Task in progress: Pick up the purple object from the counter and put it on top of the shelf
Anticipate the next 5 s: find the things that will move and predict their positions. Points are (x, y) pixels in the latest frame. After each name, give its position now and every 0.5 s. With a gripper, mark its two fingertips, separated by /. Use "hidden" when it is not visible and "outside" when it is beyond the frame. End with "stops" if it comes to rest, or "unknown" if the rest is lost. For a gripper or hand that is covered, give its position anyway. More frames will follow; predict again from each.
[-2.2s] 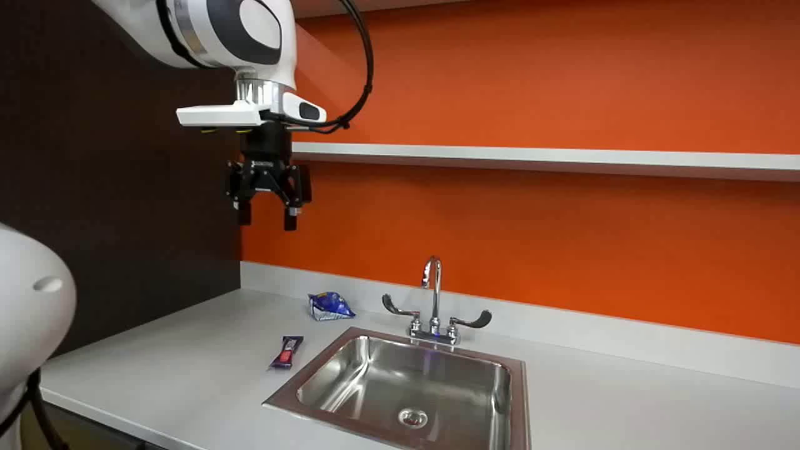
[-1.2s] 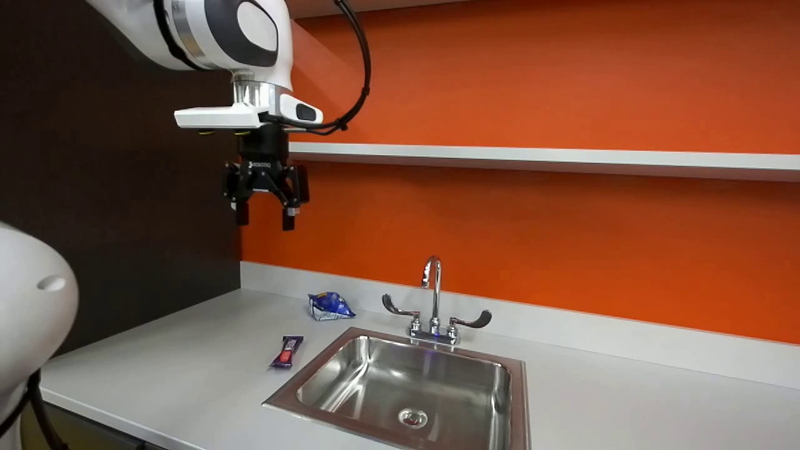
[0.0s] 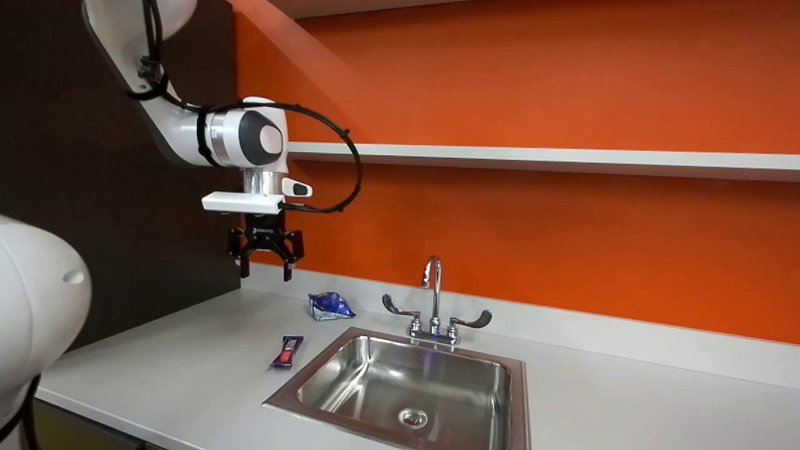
gripper: (287, 279)/(247, 277) (306, 300)/(269, 298) (319, 321)/(283, 320) (314, 336)/(277, 334) (306, 342)/(269, 341) (304, 349)/(266, 348) (303, 350)/(265, 349) (303, 352)/(265, 350) (303, 353)/(265, 352) (299, 355)/(271, 354) (292, 355)/(282, 355)

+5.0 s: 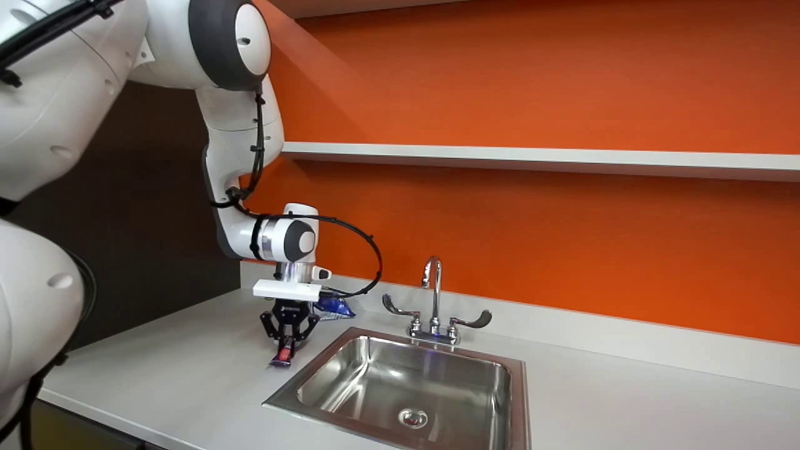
purple snack bar: (286, 350) (284, 341) (282, 333) (264, 286) (253, 211) (260, 150) (277, 127) (296, 120) (308, 121) (316, 127) (324, 133)
gripper: (292, 355)/(282, 355) (294, 351)/(284, 351) (289, 338)/(278, 338) (270, 302)/(259, 302) (263, 211)/(253, 211) (267, 149)/(257, 148) (285, 115)/(276, 115) (302, 115)/(294, 116) (325, 127)/(317, 127) (330, 130)/(323, 131) (333, 136)/(323, 137)

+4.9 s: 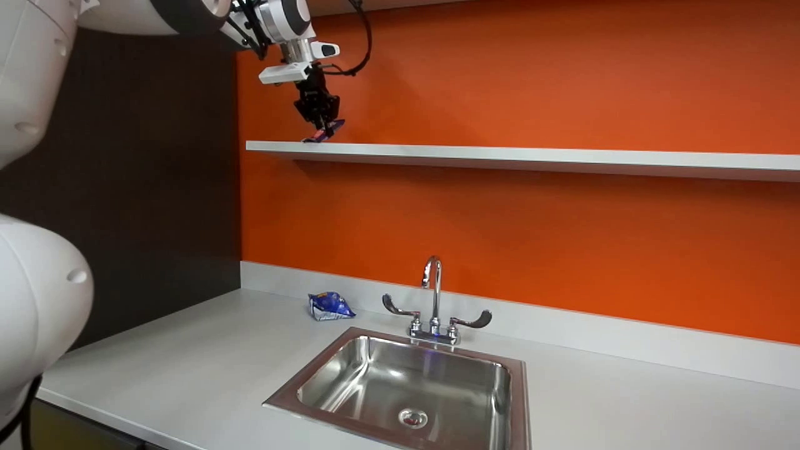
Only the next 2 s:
gripper: (332, 135)/(324, 136) (340, 133)/(318, 134) (339, 117)/(313, 119) (326, 109)/(298, 114) (301, 145)/(266, 149)

